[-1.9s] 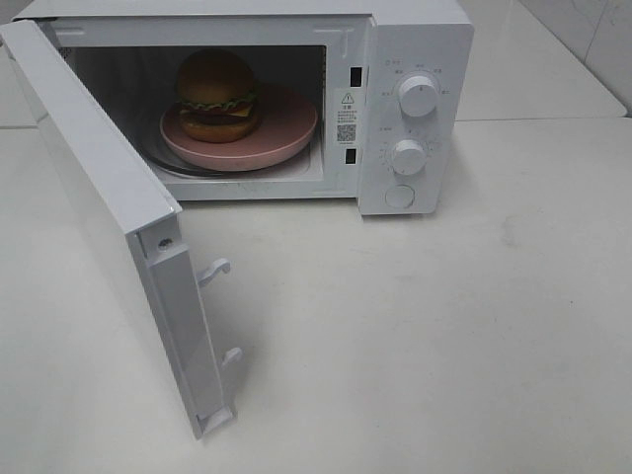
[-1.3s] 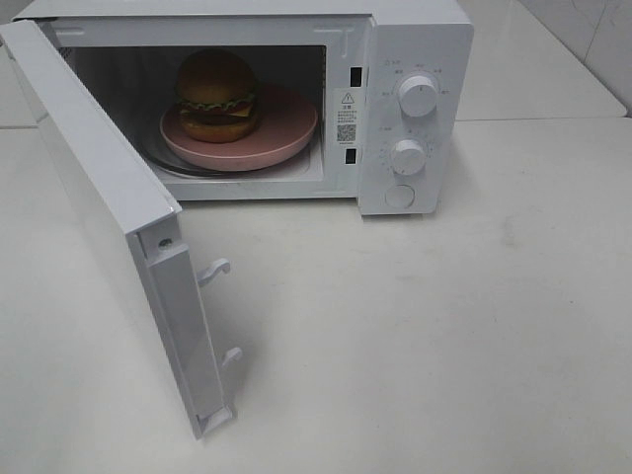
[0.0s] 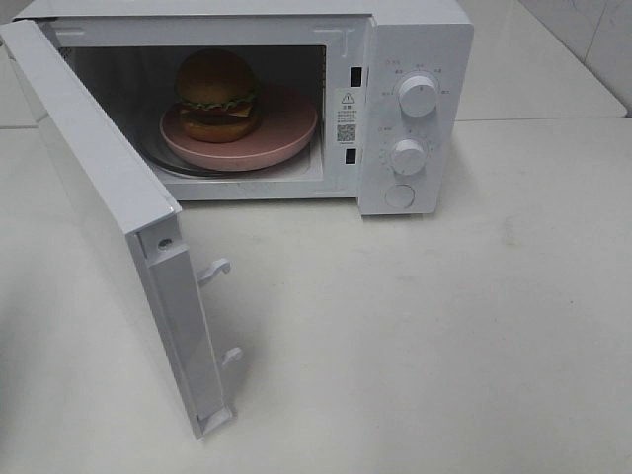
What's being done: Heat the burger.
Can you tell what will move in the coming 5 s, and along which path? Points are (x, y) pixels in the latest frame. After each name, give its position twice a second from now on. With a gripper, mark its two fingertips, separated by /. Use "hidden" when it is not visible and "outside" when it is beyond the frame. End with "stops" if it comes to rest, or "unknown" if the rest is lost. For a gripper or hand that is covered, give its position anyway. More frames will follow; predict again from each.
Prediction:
white microwave door: (114, 209) (114, 209) (114, 209) (129, 201) (182, 168) (193, 142) (198, 126) (199, 121) stops
left gripper: outside outside (2, 180)/(5, 189) (88, 193)/(92, 200) (147, 151)/(152, 158) (190, 113)/(198, 117) (236, 94)/(245, 97) (266, 90)/(275, 94) (299, 134)/(309, 138) (304, 201)/(309, 209) (228, 244)/(222, 261)

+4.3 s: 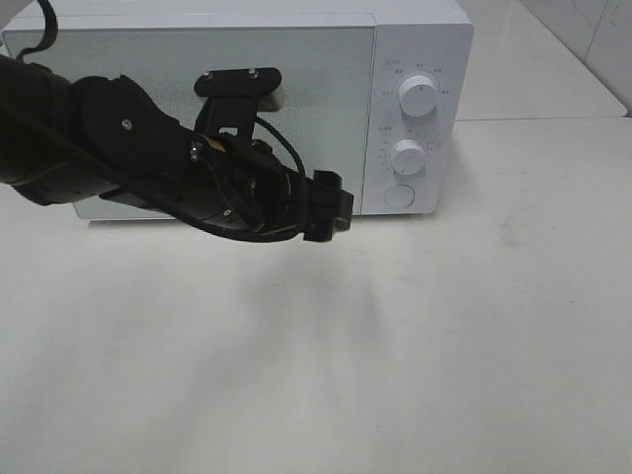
left gripper: (325, 178)/(336, 183) (272, 235)/(270, 249) (125, 237)/(116, 254) outside outside outside outside outside outside outside outside

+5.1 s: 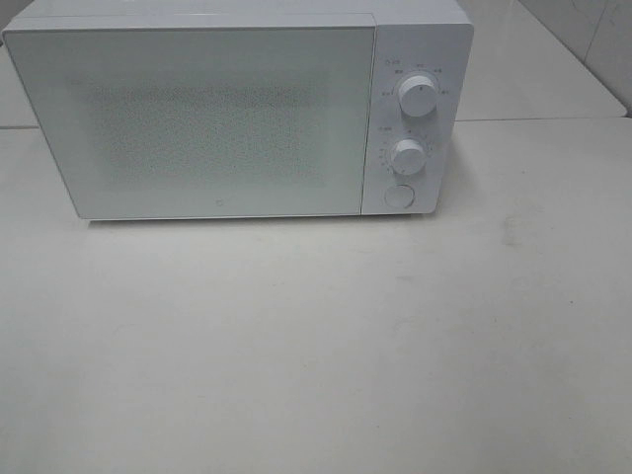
right gripper: outside outside outside (561, 81)/(569, 68) (525, 71)/(552, 60) (512, 101)/(584, 95) (467, 139)/(552, 137) (406, 172)/(484, 172) (385, 159)/(455, 158) (381, 151)/(446, 152) (376, 150)/(440, 151)

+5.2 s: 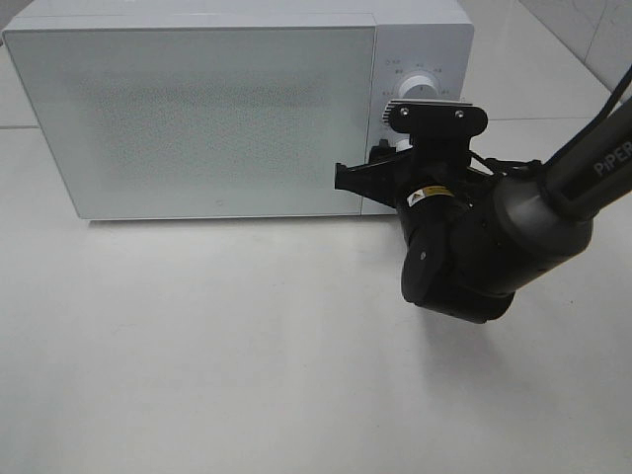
right gripper: (385, 152)/(431, 154) (390, 153)/(426, 157) (394, 150)/(423, 162) (399, 145)/(417, 168) (405, 142)/(411, 172) (411, 141)/(405, 173) (414, 142)/(402, 172) (414, 142)/(402, 174) (413, 140)/(407, 182) (412, 138)/(412, 190) (392, 161)/(403, 192)

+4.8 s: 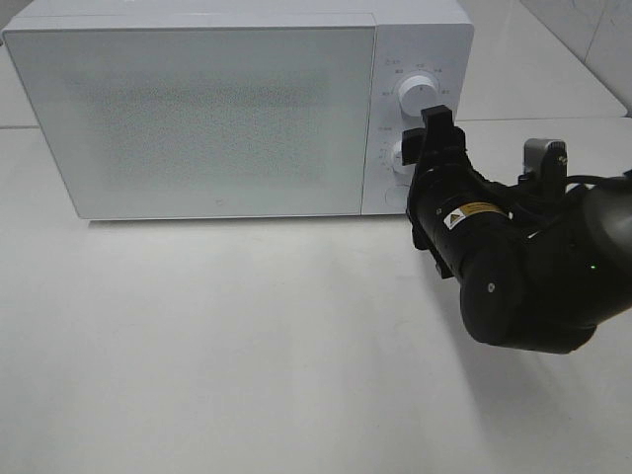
right gripper: (411, 136)/(415, 196) (363, 198)/(387, 186) (369, 266)/(388, 223) (447, 334)/(443, 309) outside outside outside outside outside outside (599, 98)/(605, 81)

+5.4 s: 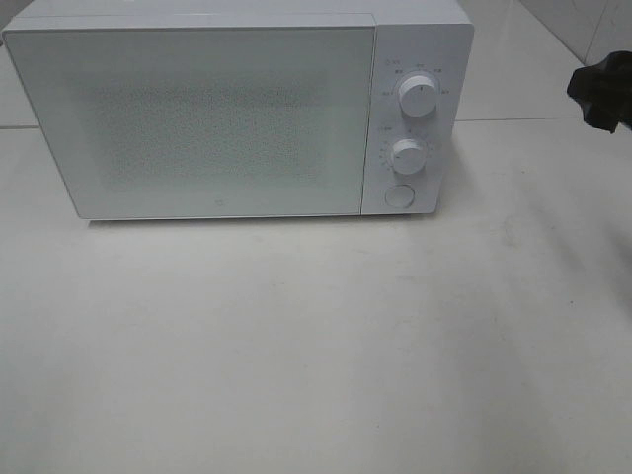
right gripper: (570, 89)/(577, 73) (574, 134)/(582, 118) (567, 176)/(575, 159) (538, 206)/(559, 192) (475, 215)/(533, 209) (409, 222)/(495, 222) (399, 214)/(482, 223) (413, 233)/(456, 205) (417, 220)/(444, 209) (422, 206)/(431, 213) (414, 200)/(419, 209)

